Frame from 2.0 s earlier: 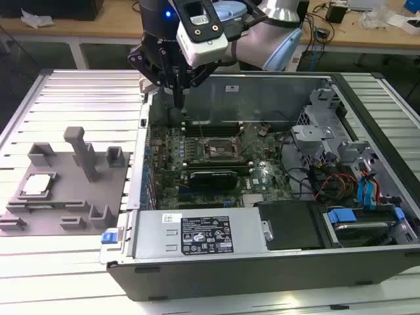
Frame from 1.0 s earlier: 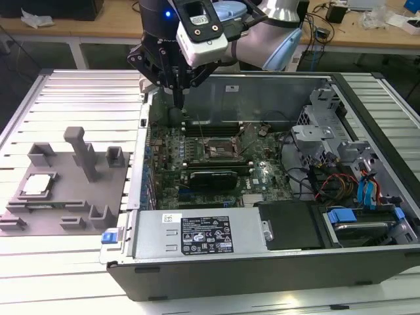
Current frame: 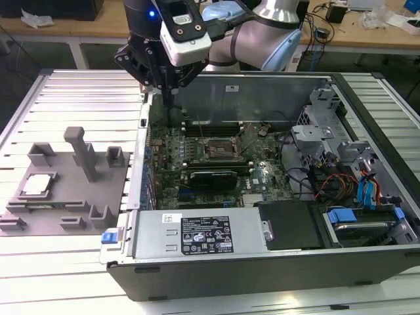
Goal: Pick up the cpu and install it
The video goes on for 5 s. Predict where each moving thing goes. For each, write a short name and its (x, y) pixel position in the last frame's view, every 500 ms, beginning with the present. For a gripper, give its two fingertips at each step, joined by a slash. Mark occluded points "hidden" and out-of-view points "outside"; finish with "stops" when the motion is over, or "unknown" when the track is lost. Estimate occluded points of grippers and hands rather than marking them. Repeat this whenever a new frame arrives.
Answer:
gripper: (170, 108)/(170, 108) (162, 108)/(162, 108) (155, 108)/(155, 108) (150, 108)/(149, 108) (145, 108)/(145, 108) (139, 108)/(138, 108) (134, 108)/(133, 108) (127, 108)/(127, 108) (121, 108)/(121, 108) (118, 108)/(118, 108) (115, 108)/(115, 108)

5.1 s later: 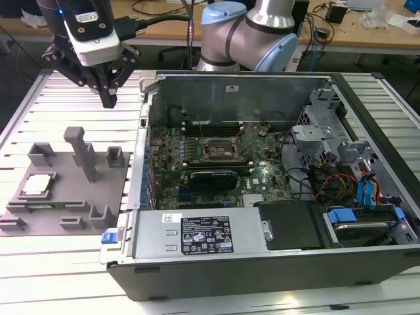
gripper: (114, 108)/(114, 108) (109, 109)/(108, 109) (103, 109)/(103, 109) (97, 109)/(97, 109) (93, 109)/(93, 109) (86, 110)/(85, 110) (80, 111)/(80, 111) (76, 113)/(75, 113) (71, 113)/(70, 113) (66, 114)/(66, 114) (61, 114)/(61, 114)

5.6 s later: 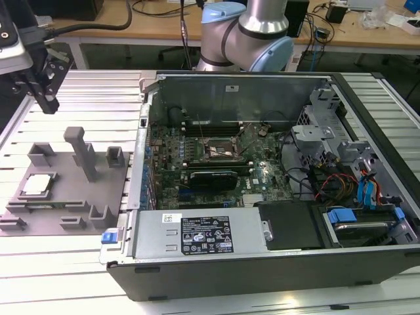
gripper: (56, 115)/(56, 115) (51, 115)/(51, 115) (46, 115)/(46, 115) (43, 116)/(43, 116) (39, 117)/(39, 117) (36, 119)/(36, 119) (33, 122)/(33, 122) (33, 126)/(33, 126) (32, 129)/(32, 129) (32, 133)/(32, 133) (32, 137)/(32, 137)

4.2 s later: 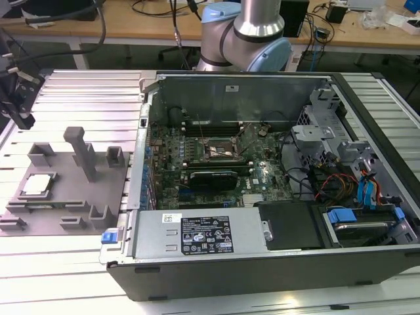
gripper: (32, 131)/(32, 130) (32, 135)/(32, 135) (32, 139)/(32, 139) (35, 143)/(35, 143) (38, 147)/(38, 147) (36, 148)/(36, 148) (36, 149)/(35, 149) (36, 149)/(35, 149) (36, 149)/(35, 149) (34, 150)/(33, 150) (32, 152)/(31, 152)

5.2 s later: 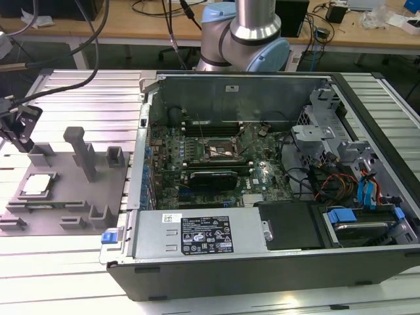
gripper: (31, 152)/(31, 152) (30, 154)/(30, 154) (30, 156)/(29, 156) (29, 158)/(29, 158) (29, 160)/(29, 160) (29, 162)/(28, 162) (27, 165)/(27, 165) (28, 170)/(28, 170) (30, 176)/(30, 176) (33, 181)/(33, 181) (35, 183)/(34, 183)

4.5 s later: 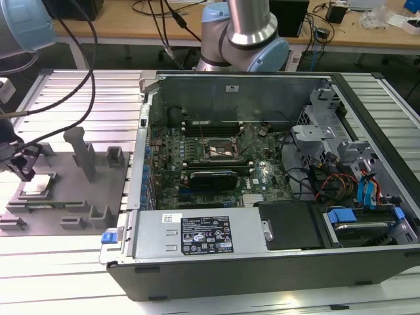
gripper: (33, 181)/(33, 181) (35, 183)/(34, 183) (35, 183)/(35, 183) (36, 184)/(36, 184) (36, 184)/(36, 184) (41, 184)/(31, 184) (44, 183)/(28, 184) (49, 183)/(24, 183) (51, 184)/(27, 185) stops

